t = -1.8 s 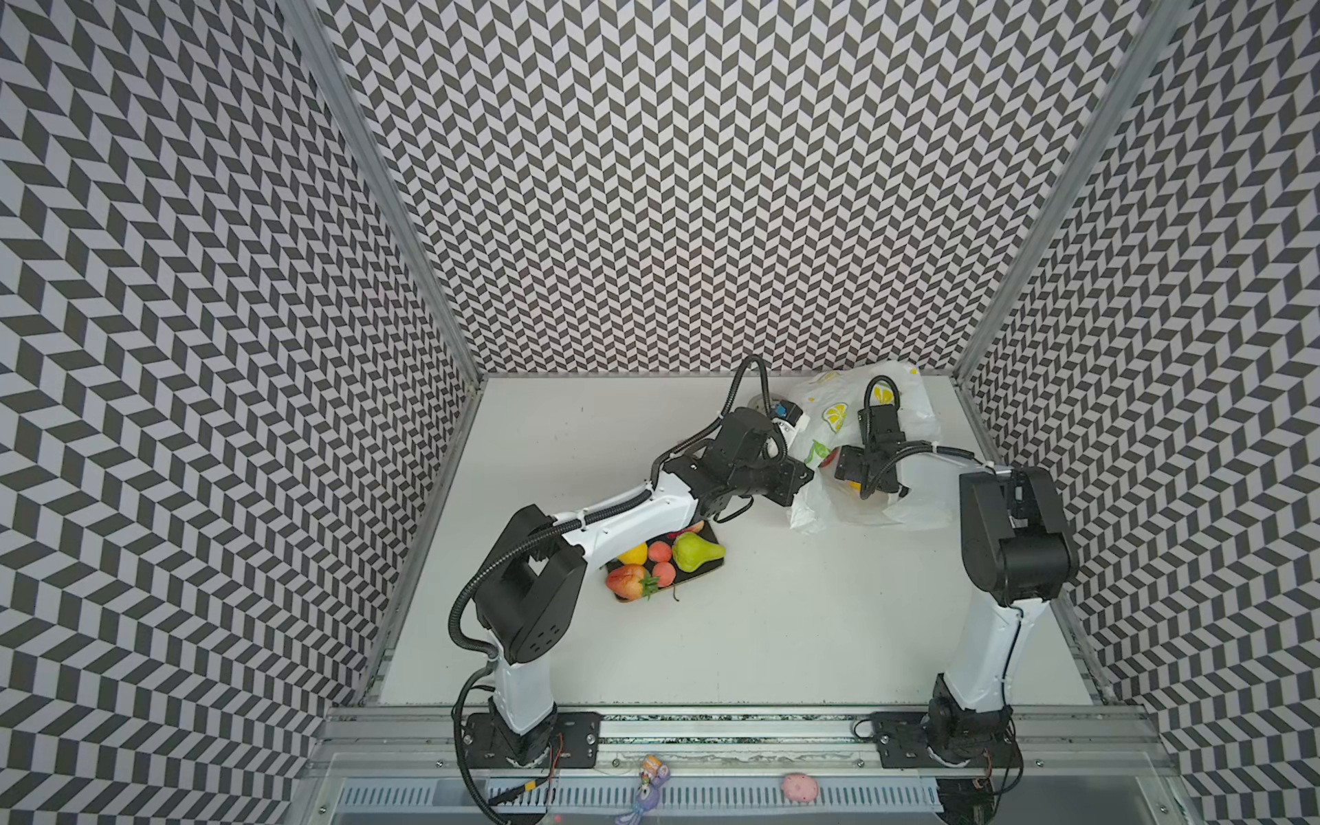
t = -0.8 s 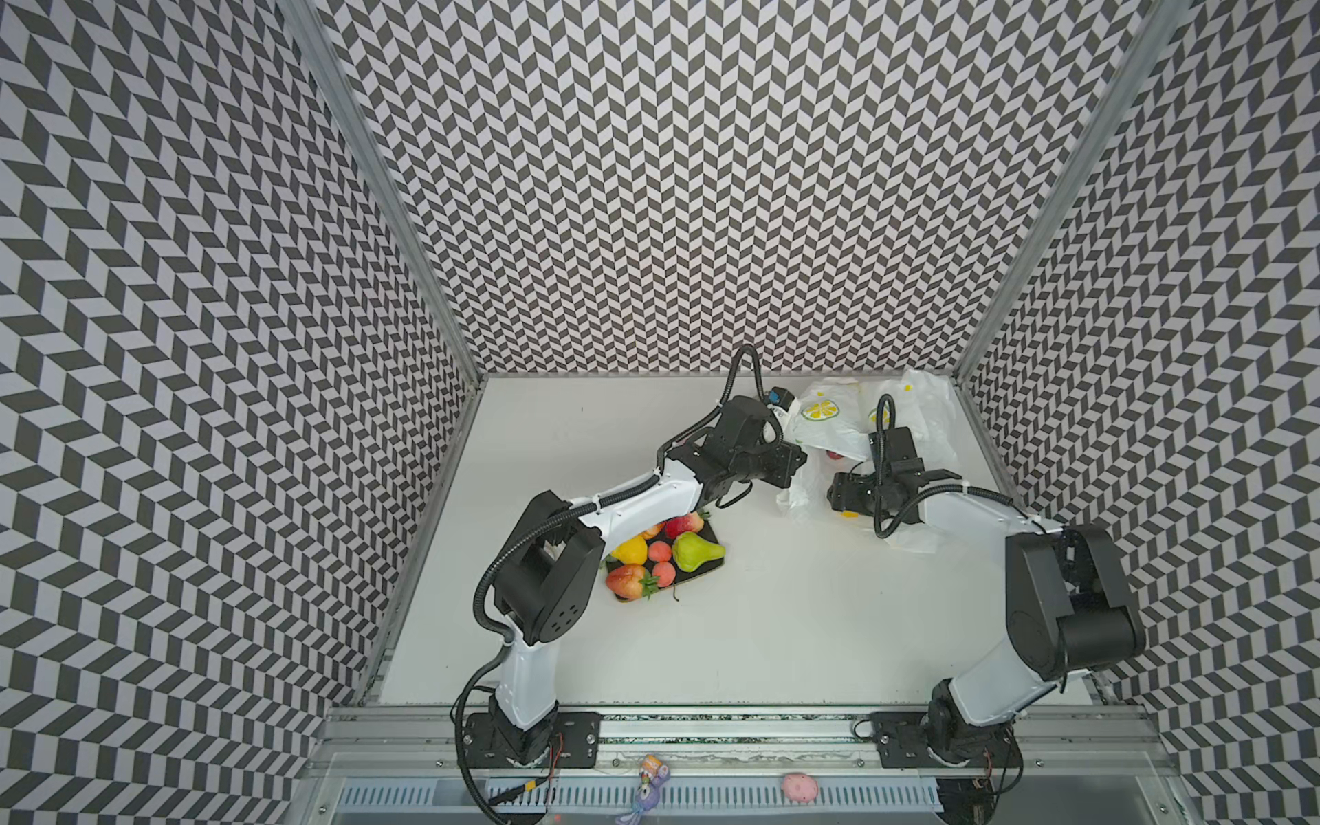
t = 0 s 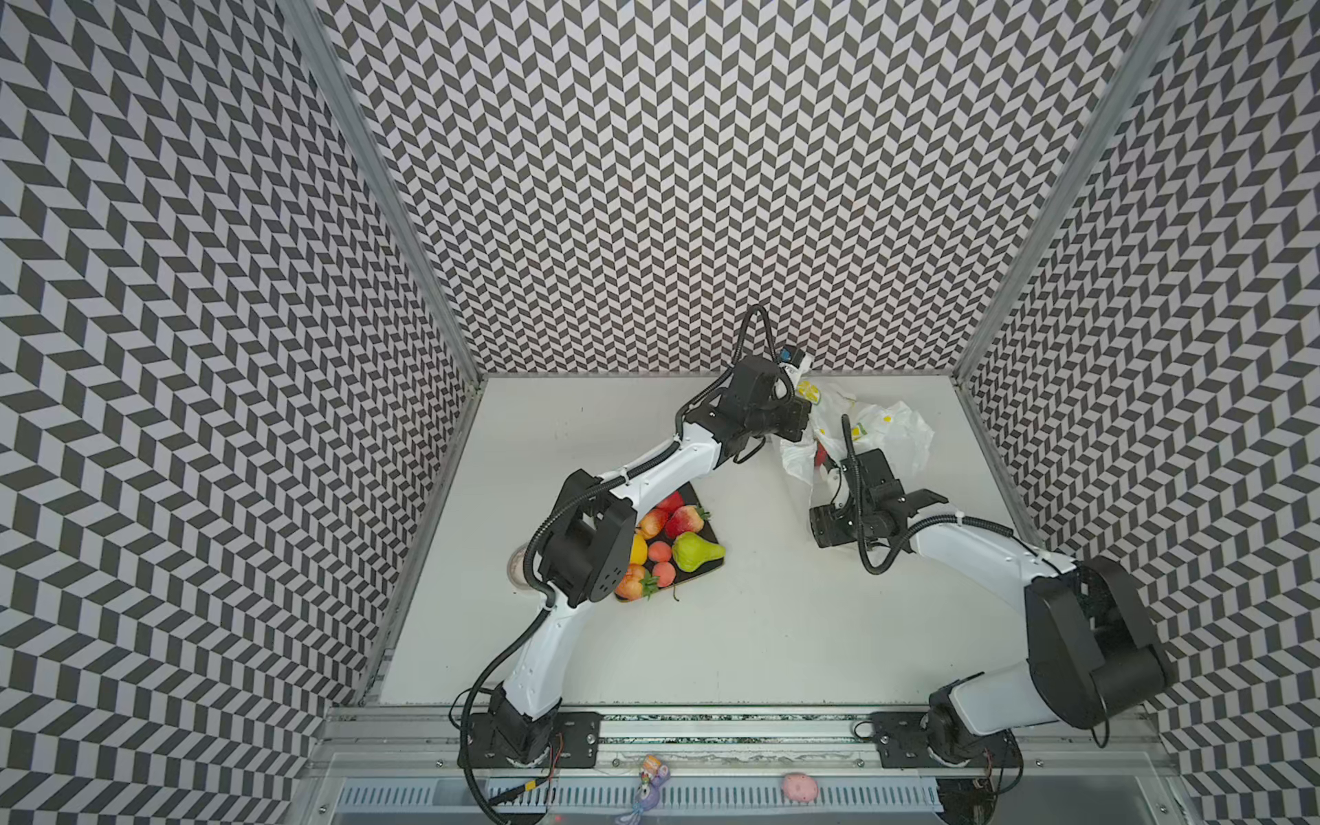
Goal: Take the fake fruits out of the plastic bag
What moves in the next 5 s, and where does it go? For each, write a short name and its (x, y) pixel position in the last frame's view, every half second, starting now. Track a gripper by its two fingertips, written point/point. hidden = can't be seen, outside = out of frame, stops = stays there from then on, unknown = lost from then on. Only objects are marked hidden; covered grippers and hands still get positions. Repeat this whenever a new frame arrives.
yellow-orange fake pear: hidden hidden (831, 491) (802, 495) (717, 524) (658, 544) stops
left gripper: (811, 410)/(808, 419) (805, 414)/(803, 422) (799, 440)/(792, 454) (775, 434)/(762, 458) (689, 417)/(681, 449) (626, 411)/(628, 446) (621, 410)/(623, 445) (622, 411)/(626, 446) (680, 426)/(671, 461) (753, 474)/(741, 501) (756, 466)/(745, 493)
right gripper: (813, 511)/(819, 540) (807, 521)/(824, 548) (806, 511)/(833, 533) (778, 510)/(813, 528) (705, 525)/(726, 550) (656, 530)/(660, 563) (654, 530)/(653, 565) (656, 524)/(652, 556) (722, 503)/(742, 546) (787, 529)/(797, 570) (802, 520)/(812, 557)

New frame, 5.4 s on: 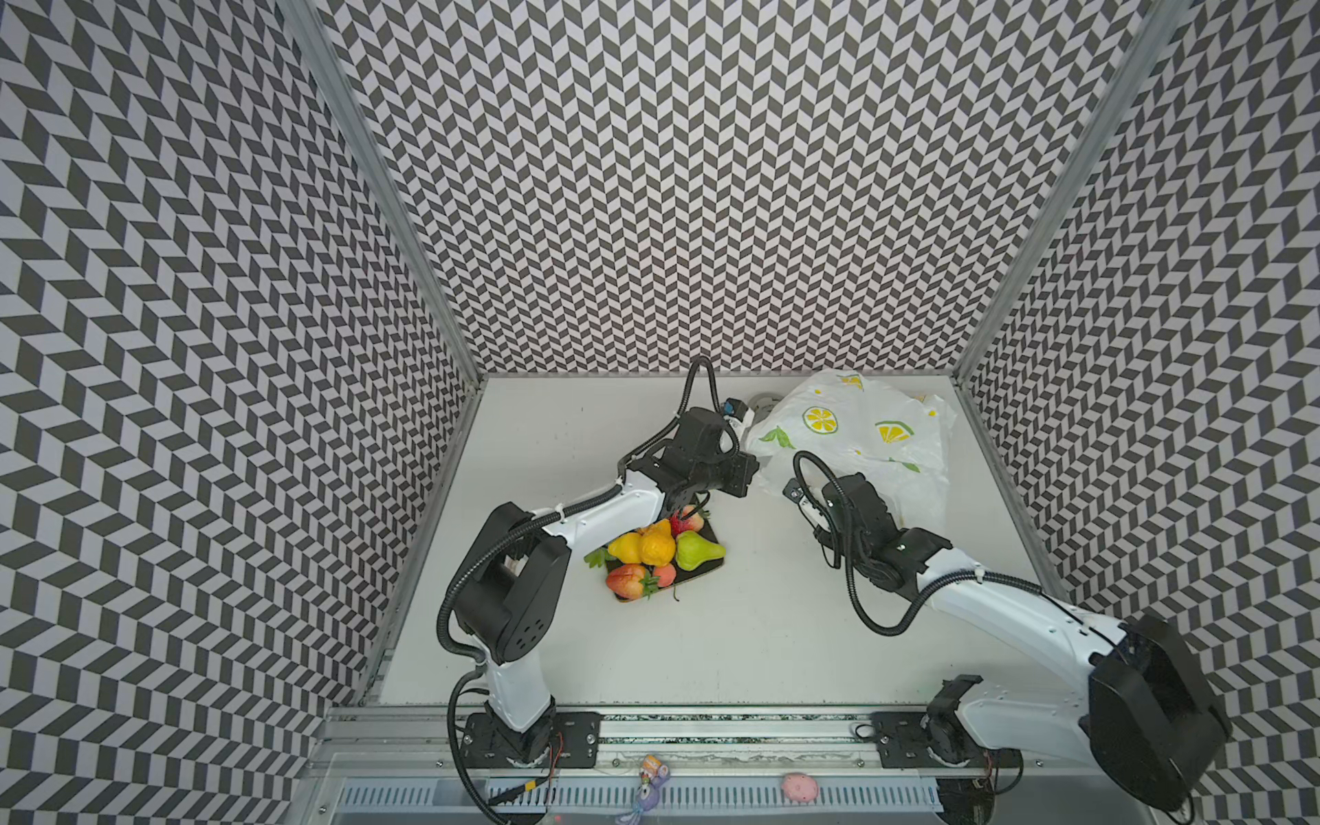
red and yellow fake apple: hidden (821, 450) (821, 452) (822, 455) (821, 460) hidden hidden hidden (829, 466) (828, 462) (841, 469)
left gripper: (759, 460)/(749, 487) (767, 456)/(761, 468) (767, 460)/(763, 470) (768, 458)/(764, 470) (771, 472)/(765, 483) (774, 489)/(768, 498) (779, 502)/(772, 510) (786, 509)/(780, 517) (794, 516)/(788, 524) (786, 504)/(780, 513) (772, 468)/(768, 478)
right gripper: (813, 514)/(823, 547) (822, 495)/(830, 528) (829, 495)/(839, 528) (827, 480)/(836, 513) (819, 452)/(821, 485) (823, 456)/(821, 478) (825, 456)/(822, 475) (824, 453)/(826, 476) (823, 450)/(829, 476) (818, 448)/(828, 474) (835, 447)/(833, 474)

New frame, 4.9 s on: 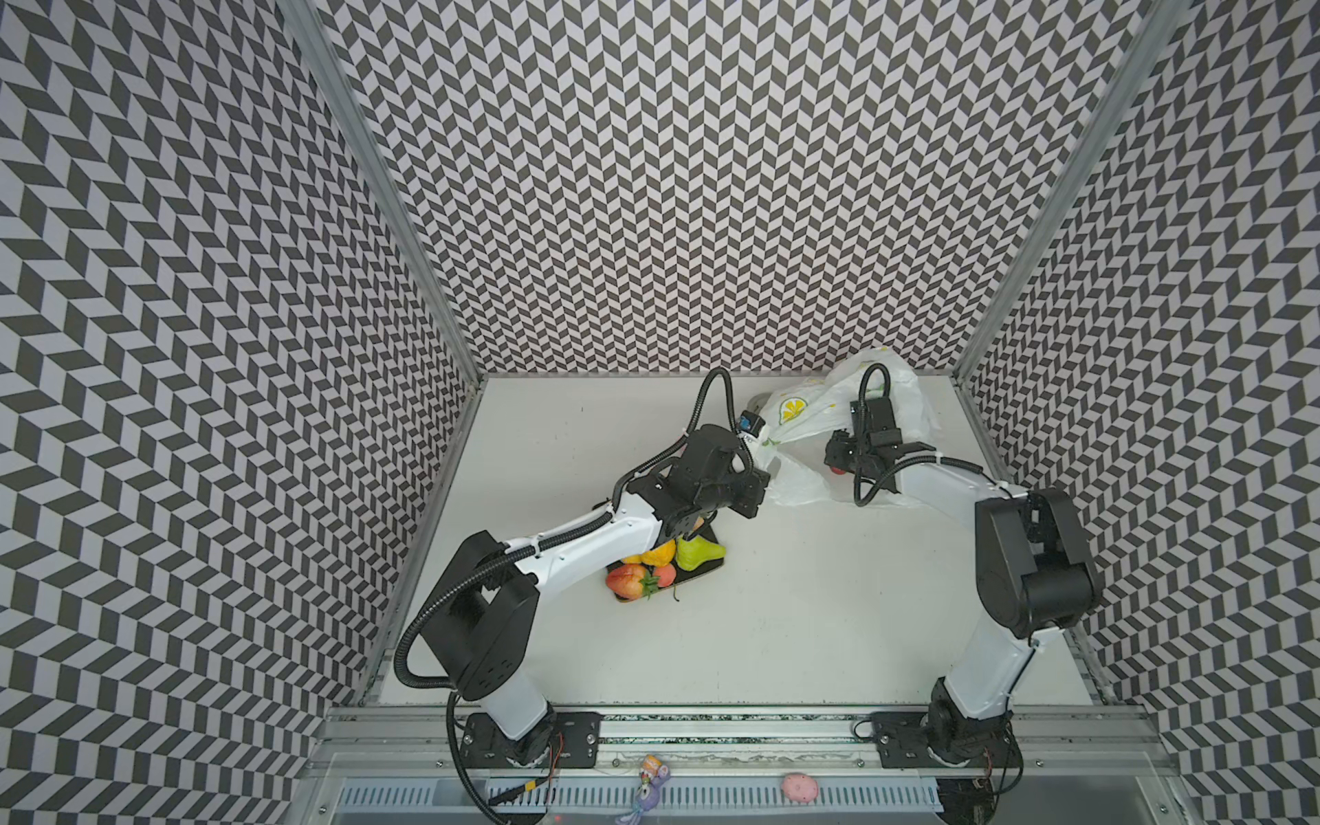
white plastic bag with lemon print: (852, 431) (856, 443) (858, 453) (859, 462) (869, 468) (883, 471) (898, 471) (915, 468) stops
red and yellow fake apple: (839, 462) (848, 495) (833, 499) (818, 504) (822, 475) (836, 430) (812, 420) (706, 466) (680, 511) stops
left gripper: (769, 476)/(765, 487) (782, 435)/(778, 445) (786, 427)/(782, 437) (790, 418)/(786, 428) (794, 436)/(783, 451) (792, 462)/(773, 487) (751, 443)/(732, 481) (647, 399)/(646, 448) (623, 402)/(629, 450) (622, 403)/(628, 450) (595, 420)/(607, 463)
right gripper: (833, 439)/(831, 466) (841, 478)/(841, 507) (825, 491)/(836, 513) (809, 504)/(831, 518) (809, 480)/(838, 488) (817, 436)/(851, 440) (793, 424)/(830, 427) (693, 470)/(719, 472) (674, 497)/(689, 520) (668, 490)/(688, 513) (747, 465)/(760, 495)

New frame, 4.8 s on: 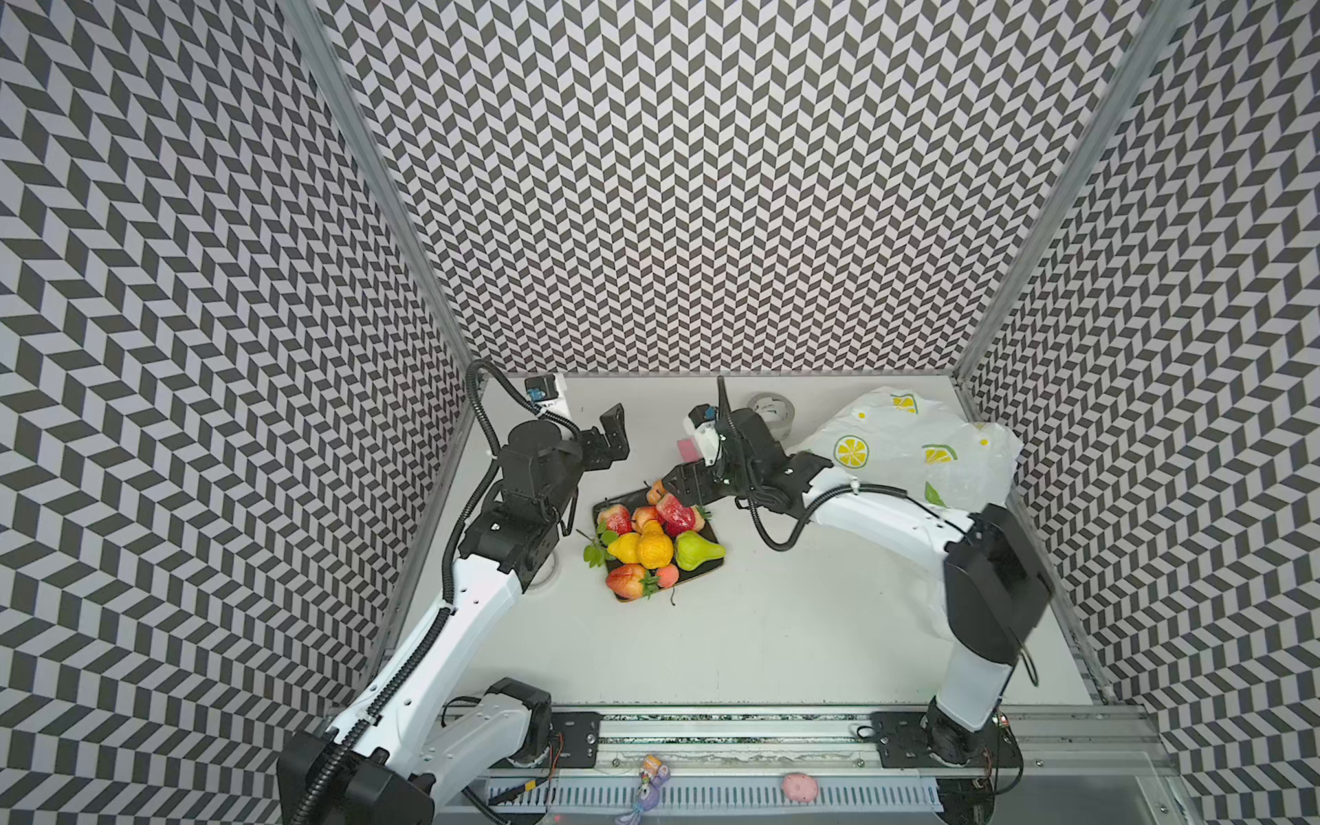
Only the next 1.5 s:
left gripper: (621, 404)/(627, 450) (557, 443)/(577, 483) (551, 491)/(573, 532) (571, 478)/(584, 521)
right gripper: (664, 481)/(689, 503) (872, 441)/(866, 483) (887, 481)/(877, 522) (881, 471)/(873, 515)

